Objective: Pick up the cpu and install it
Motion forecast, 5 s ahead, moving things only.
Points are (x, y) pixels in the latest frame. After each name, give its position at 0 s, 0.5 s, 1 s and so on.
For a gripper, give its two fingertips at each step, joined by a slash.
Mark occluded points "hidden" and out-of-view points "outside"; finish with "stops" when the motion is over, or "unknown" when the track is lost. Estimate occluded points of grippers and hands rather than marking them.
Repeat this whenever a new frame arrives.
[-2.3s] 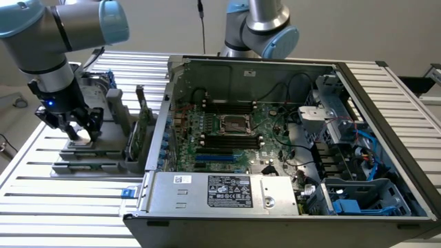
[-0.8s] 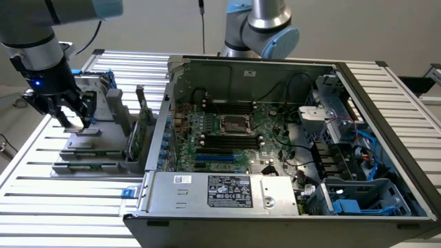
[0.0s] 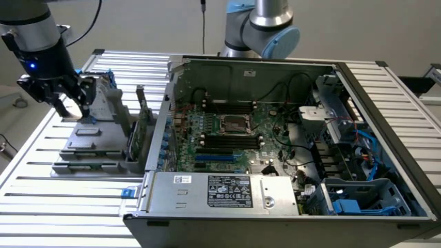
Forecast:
silver square CPU: (73, 114) (77, 107) (82, 100) (90, 93) (98, 86) (106, 79) (116, 74) (127, 70) (139, 70) (150, 70) (162, 70)
gripper: (86, 116)/(65, 115) (89, 109)/(68, 108) (95, 101)/(73, 100) (102, 93)/(80, 92) (111, 87)/(88, 85) (120, 80)/(97, 79) (130, 75)/(107, 73) (141, 72)/(117, 70) (153, 71)/(128, 70) (164, 71)/(140, 70) (176, 72)/(152, 71)

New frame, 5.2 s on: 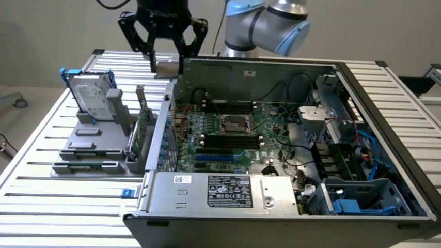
silver square CPU: (167, 70) (179, 70) (191, 70) (203, 70) (215, 73) (226, 75) (236, 77) (242, 77) stops
gripper: (180, 72)/(157, 71) (192, 72)/(169, 71) (204, 73)/(181, 71) (216, 73)/(193, 71) (227, 75)/(204, 74) (238, 78)/(216, 76) (248, 79)/(227, 78) (252, 79)/(232, 78) stops

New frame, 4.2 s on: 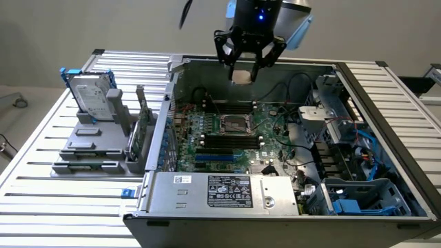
silver square CPU: (241, 77) (241, 77) (241, 78) (241, 78) (241, 78) (240, 79) (240, 81) (240, 83) (240, 85) (240, 88) (240, 91)
gripper: (251, 79)/(231, 78) (250, 80)/(231, 79) (250, 80)/(230, 79) (250, 80)/(230, 79) (250, 80)/(230, 79) (250, 81)/(230, 80) (250, 83)/(230, 80) (250, 85)/(231, 82) (250, 89)/(231, 84) (250, 92)/(231, 86) (249, 95)/(232, 89)

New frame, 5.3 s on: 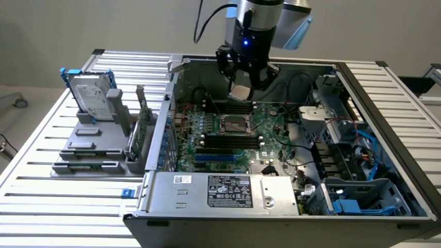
silver square CPU: (240, 93) (240, 96) (239, 99) (239, 101) (239, 104) (239, 106) (239, 108) stops
gripper: (249, 97)/(232, 90) (249, 100)/(233, 92) (248, 104)/(234, 95) (248, 107)/(234, 97) (248, 109)/(235, 99) (247, 111)/(236, 101) (247, 113)/(237, 102) (247, 115)/(238, 103) stops

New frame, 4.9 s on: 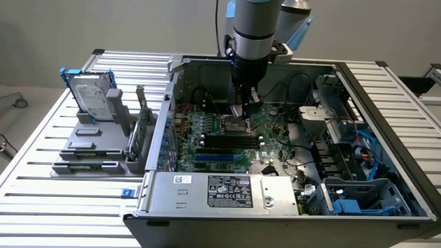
gripper: (245, 117)/(239, 104) (243, 117)/(238, 104) (243, 118)/(238, 105) (242, 119)/(238, 106) (241, 120)/(238, 107) (240, 121)/(238, 109) (238, 122)/(237, 109) (237, 123)/(236, 110) stops

